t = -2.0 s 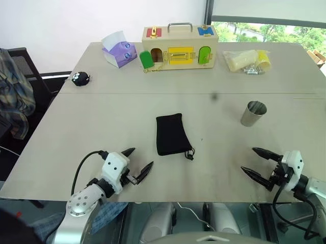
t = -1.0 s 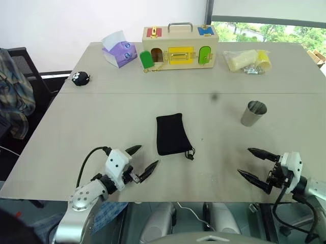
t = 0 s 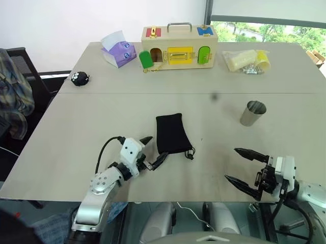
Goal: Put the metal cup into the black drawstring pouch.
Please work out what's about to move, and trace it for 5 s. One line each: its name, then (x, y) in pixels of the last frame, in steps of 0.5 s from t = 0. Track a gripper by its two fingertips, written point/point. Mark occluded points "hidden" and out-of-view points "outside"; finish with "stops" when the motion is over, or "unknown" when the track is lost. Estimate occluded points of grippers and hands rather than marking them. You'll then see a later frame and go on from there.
black drawstring pouch: (172, 135) (174, 134) (180, 127) (183, 104) (183, 102) (185, 101) (187, 95) (187, 100) (187, 101) (183, 98) (185, 100)
metal cup: (253, 113) (253, 113) (253, 113) (253, 114) (251, 119) (209, 120) (200, 109) (203, 99) (199, 103) (195, 103) (200, 102)
left gripper: (153, 137)/(169, 152) (156, 144)/(158, 147) (164, 132)/(166, 135) (173, 107)/(175, 109) (174, 105)/(176, 107) (177, 101)/(179, 103) (183, 101)/(185, 103) (191, 104)/(193, 106) (194, 104)/(196, 106) (193, 93)/(195, 95) (194, 95)/(196, 97)
right gripper: (234, 148)/(225, 175) (236, 149)/(225, 175) (260, 101)/(237, 122) (256, 104)/(243, 125) (254, 114)/(241, 124) (208, 117)/(200, 126) (196, 106)/(188, 113) (202, 98)/(194, 105) (200, 103)/(193, 109) (200, 101)/(190, 114) (204, 102)/(196, 116)

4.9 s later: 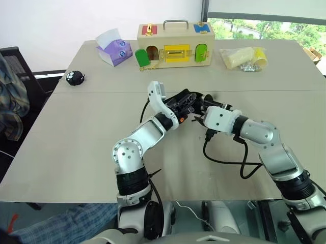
black drawstring pouch: (185, 100) (185, 100) (186, 103) (187, 100) (195, 99) (193, 102) (192, 102) (191, 101) (194, 91) (197, 93) (194, 100)
left gripper: (194, 94)/(196, 96) (194, 99)/(196, 101) (197, 101)/(199, 103) (197, 100)/(199, 102) (196, 94)/(198, 96) (192, 96)/(194, 98) (189, 97)/(191, 99) (187, 98)/(189, 100) (183, 89)/(185, 91) (189, 68)/(201, 74) (193, 60)/(204, 65)
right gripper: (203, 101)/(195, 116) (205, 107)/(200, 114) (199, 108)/(195, 113) (199, 104)/(194, 111) (210, 96)/(198, 113) (218, 105)/(207, 116) (225, 88)/(218, 96) (233, 72)/(229, 75) (230, 14)/(227, 17) (209, 25)/(206, 29) (194, 34)/(191, 38)

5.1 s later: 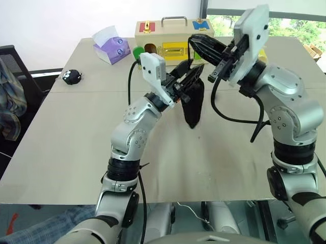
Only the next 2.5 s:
black drawstring pouch: (193, 101) (188, 104) (193, 103) (238, 69) (159, 126) (158, 126)
left gripper: (193, 59)/(204, 64) (194, 72)/(199, 75) (196, 78)/(206, 83) (182, 113)/(196, 126) (139, 127)/(152, 137) (130, 149)/(144, 161)
right gripper: (192, 36)/(188, 40) outside outside outside (241, 85)/(225, 96) (255, 133)/(244, 146)

